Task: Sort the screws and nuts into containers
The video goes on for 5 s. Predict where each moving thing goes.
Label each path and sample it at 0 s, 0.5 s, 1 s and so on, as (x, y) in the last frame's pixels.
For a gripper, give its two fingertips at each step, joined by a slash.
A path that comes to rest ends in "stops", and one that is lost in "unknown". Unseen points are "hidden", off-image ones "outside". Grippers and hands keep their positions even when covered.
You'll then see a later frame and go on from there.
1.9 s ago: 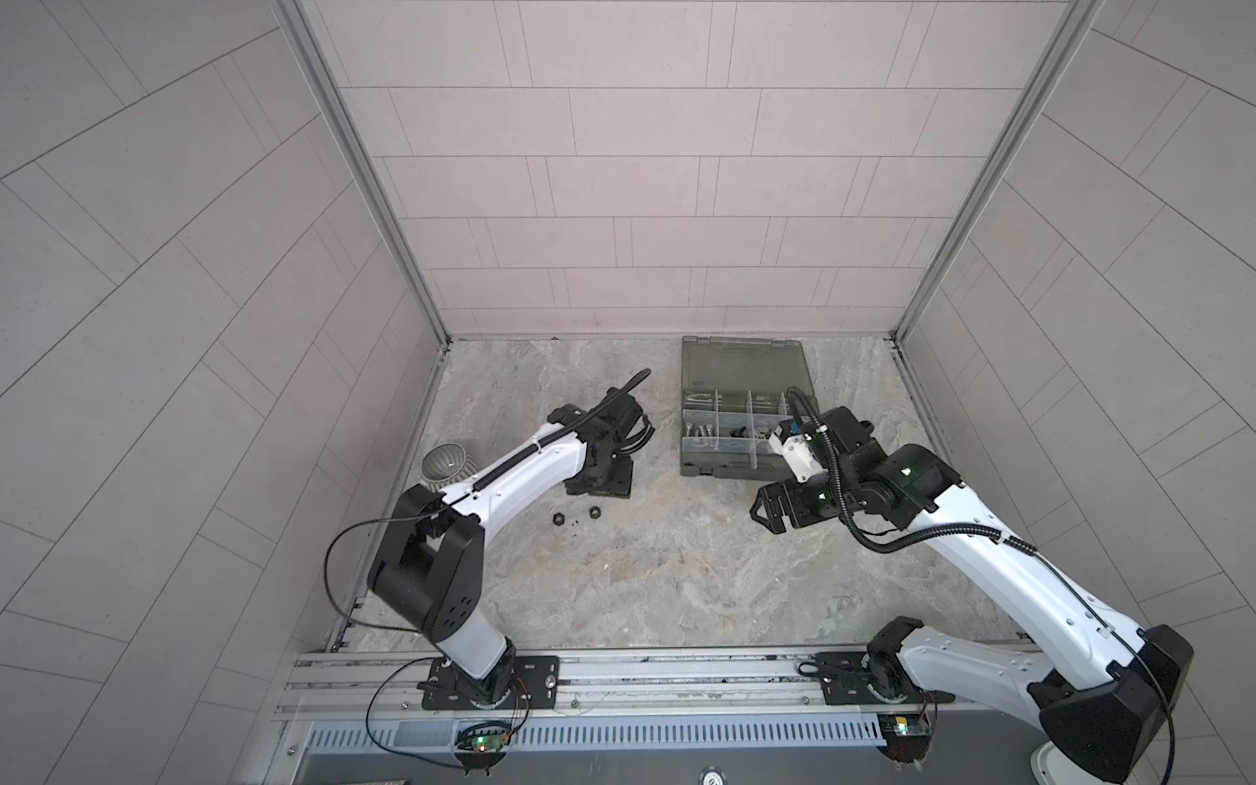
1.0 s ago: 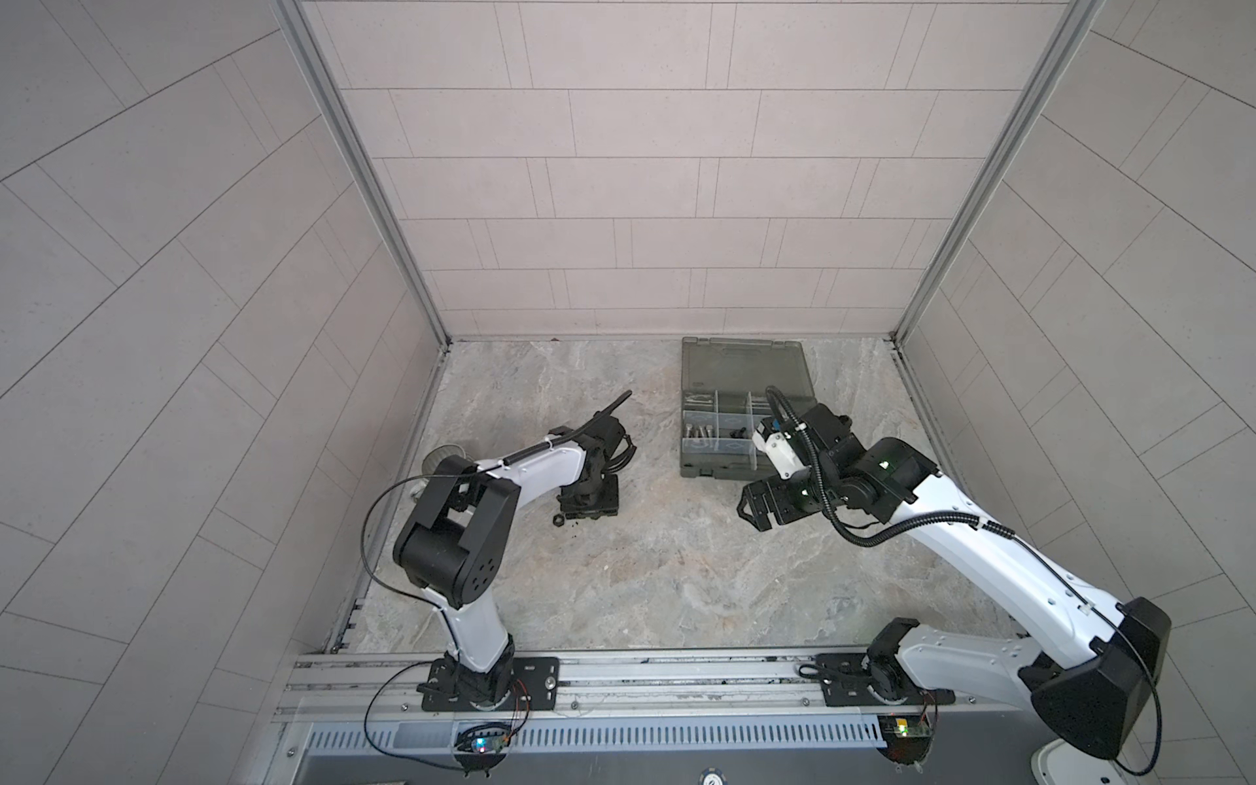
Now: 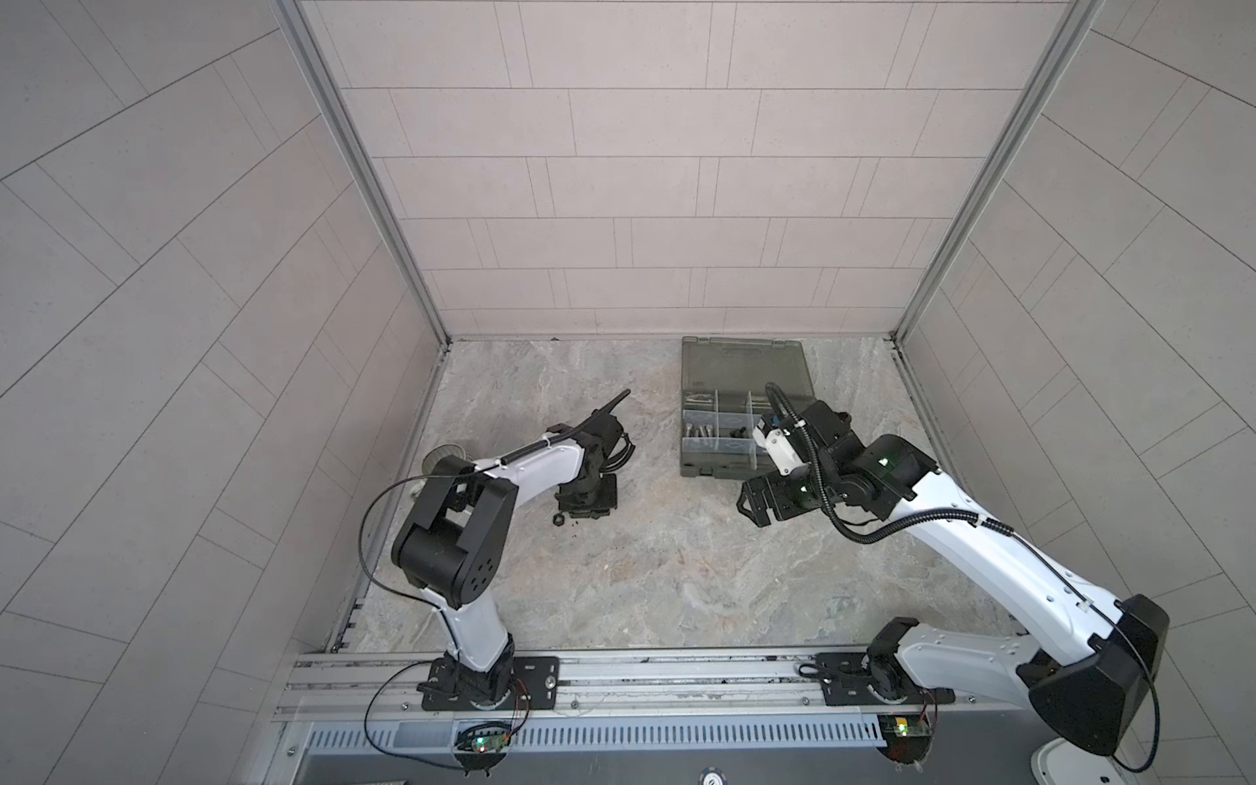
left gripper: (589, 512)/(600, 512) (605, 485)/(617, 486) (664, 441)/(674, 443) (690, 447)/(700, 449) (656, 452)/(669, 454) (566, 511)/(582, 509) (544, 526)/(560, 522) (549, 524)/(564, 520) (552, 519)/(565, 516) (558, 510)/(570, 508) (626, 453)/(638, 453)
right gripper: (744, 504)/(754, 518) (752, 506)/(761, 520) (772, 506)/(781, 519) (786, 502)/(794, 516) (772, 502)/(782, 516) (713, 512)/(724, 526) (683, 509)/(695, 523) (684, 503)/(696, 517) (691, 500)/(703, 514) (700, 501)/(712, 515) (751, 507)/(761, 521)

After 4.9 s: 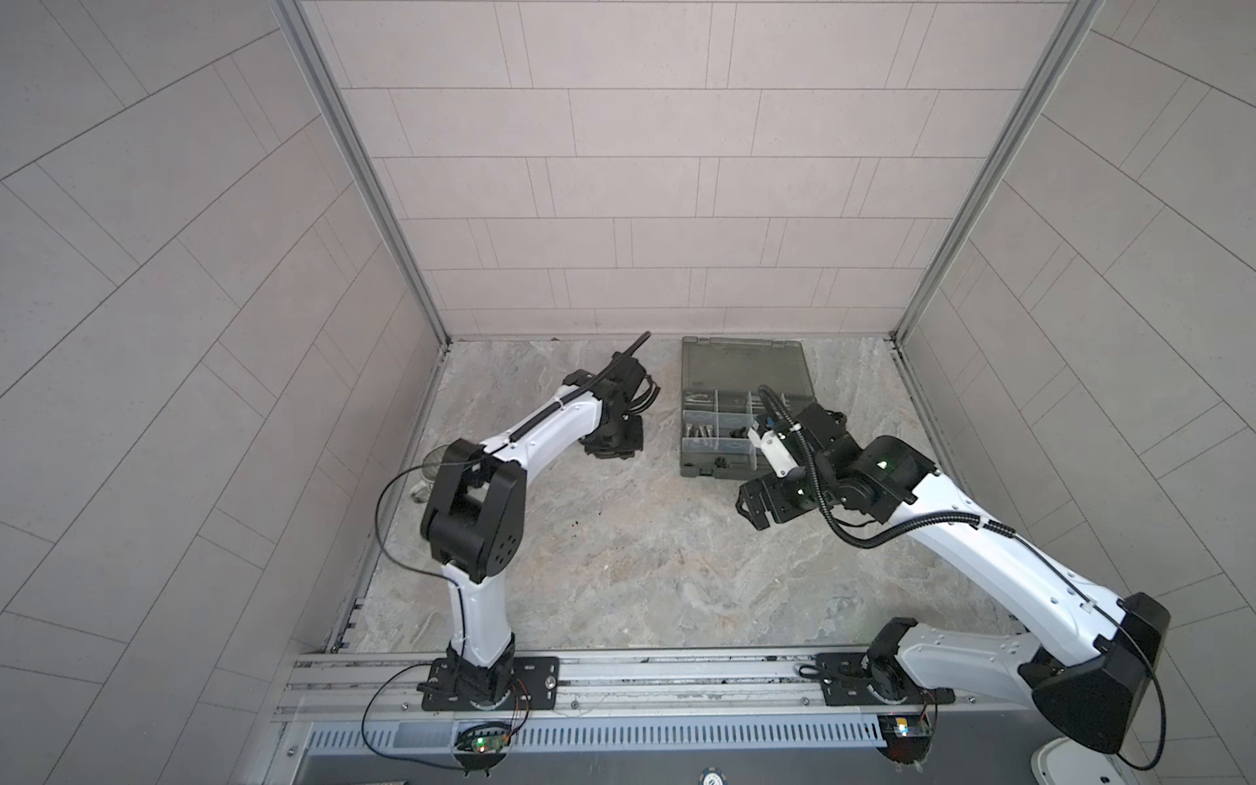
left gripper: (610, 455)/(622, 455) (691, 444)/(701, 445) (691, 447)/(706, 449) (608, 428)/(628, 428) (532, 467)/(551, 467) (514, 465)/(532, 465) stops
right gripper: (742, 506)/(752, 520) (789, 510)/(799, 524) (799, 514)/(807, 528) (787, 495)/(795, 508) (805, 481)/(816, 490) (826, 473)/(839, 477) (835, 469)/(849, 472) (827, 463)/(840, 465) stops

